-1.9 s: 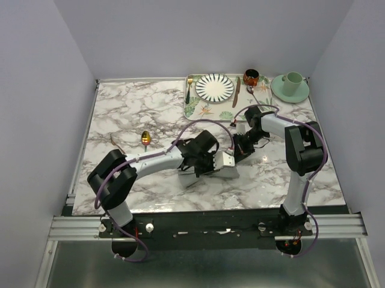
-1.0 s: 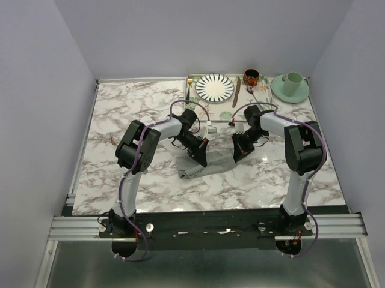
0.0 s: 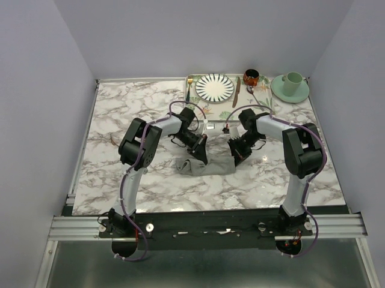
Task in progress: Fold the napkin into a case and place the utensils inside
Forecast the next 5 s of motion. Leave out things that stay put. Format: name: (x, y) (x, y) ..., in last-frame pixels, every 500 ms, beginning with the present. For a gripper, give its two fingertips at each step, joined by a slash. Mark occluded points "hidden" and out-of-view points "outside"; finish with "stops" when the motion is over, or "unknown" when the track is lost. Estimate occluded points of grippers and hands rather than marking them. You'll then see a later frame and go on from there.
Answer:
grey cloth napkin: (205, 166) (205, 168) (204, 171) (203, 173) stops
robot's left gripper: (207, 163)/(207, 163) (204, 171)/(204, 171) (203, 171)/(203, 171) (203, 171)/(203, 171) (203, 171)/(203, 171) (203, 169)/(203, 169) (195, 151)/(197, 152) (192, 166)/(194, 172) (186, 178)/(186, 179) (181, 173)/(182, 176) (204, 166)/(206, 175)
robot's right gripper: (233, 167)/(233, 167) (233, 167)/(233, 167) (236, 160)/(238, 158) (224, 156)/(226, 152) (219, 163)/(222, 158) (220, 162)/(220, 162) (220, 162)/(220, 162) (220, 162)/(220, 162) (220, 162)/(220, 162) (220, 162)/(220, 162) (219, 166)/(219, 166)

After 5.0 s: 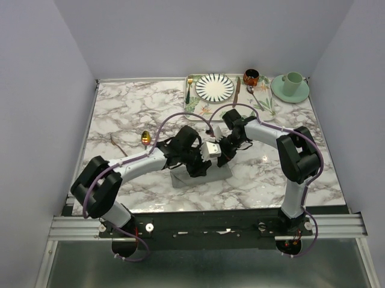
robot's left gripper: (204, 166)/(207, 175) (212, 164)/(214, 173) (214, 170)/(215, 172) (216, 170)/(216, 170) (216, 171)/(216, 171) (214, 177)/(214, 177) (212, 179)/(212, 179) stops
robot's right gripper: (219, 166)/(219, 166) (219, 168)/(219, 168) (219, 169)/(219, 169) (225, 161)/(226, 160) (226, 165)/(229, 164) (225, 167)/(227, 167) (226, 169)/(228, 168) (226, 162)/(227, 161) (222, 168)/(223, 165) (222, 169)/(223, 165) (221, 170)/(222, 166)

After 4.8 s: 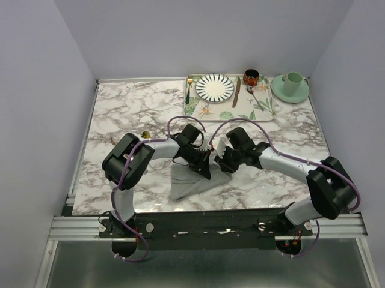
grey cloth napkin: (198, 181) (198, 181) (198, 181) (199, 177) (202, 173) (202, 172) (202, 171) stops
robot's left gripper: (210, 178)/(210, 178) (210, 177)/(210, 177) (211, 177)/(211, 177) (213, 173)/(213, 173) (215, 168)/(215, 168) (214, 167)/(214, 167) (216, 164)/(216, 164) stops
robot's right gripper: (221, 170)/(223, 165) (222, 170)/(223, 167) (223, 165)/(223, 165) (222, 165)/(222, 165) (223, 165)/(223, 165) (224, 164)/(224, 164) (225, 162)/(225, 162) (224, 160)/(224, 160) (224, 156)/(224, 156) (225, 155)/(225, 155) (227, 157)/(228, 156)

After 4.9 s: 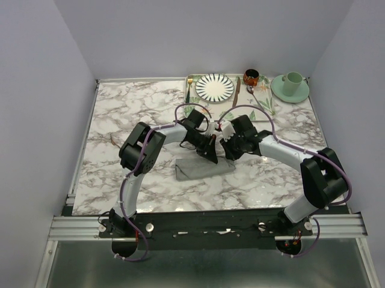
robot's right gripper: (227, 157)/(228, 155) (227, 156)/(227, 156) (228, 155)/(228, 155) (229, 155)/(229, 155) (229, 155)/(229, 155) (228, 153)/(228, 153) (226, 152)/(234, 145) (226, 154)/(233, 147) (228, 154)/(232, 149) (224, 152)/(230, 146) (223, 160)/(228, 154)

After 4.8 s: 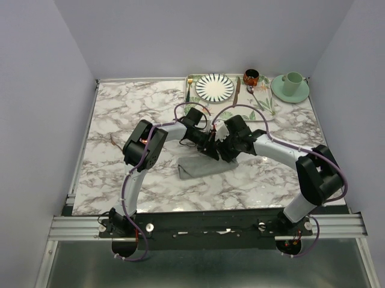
robot's left gripper: (218, 159)/(218, 159) (218, 158)/(218, 158) (211, 160)/(213, 161) (212, 162)/(213, 162) (212, 162)/(212, 162) (213, 159)/(213, 159) (211, 159)/(211, 159) (211, 159)/(211, 159) (211, 159)/(211, 159) (211, 158)/(211, 158) (187, 138)/(189, 138)

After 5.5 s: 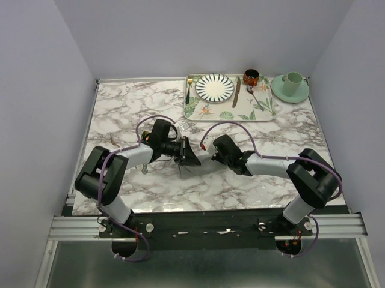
robot's right gripper: (226, 153)/(226, 153) (227, 153)/(227, 153) (225, 156)/(231, 147) (229, 157)/(231, 152) (230, 156)/(230, 156) (229, 162)/(229, 162) (227, 157)/(231, 152) (226, 162)/(228, 160) (220, 165)/(222, 162) stops

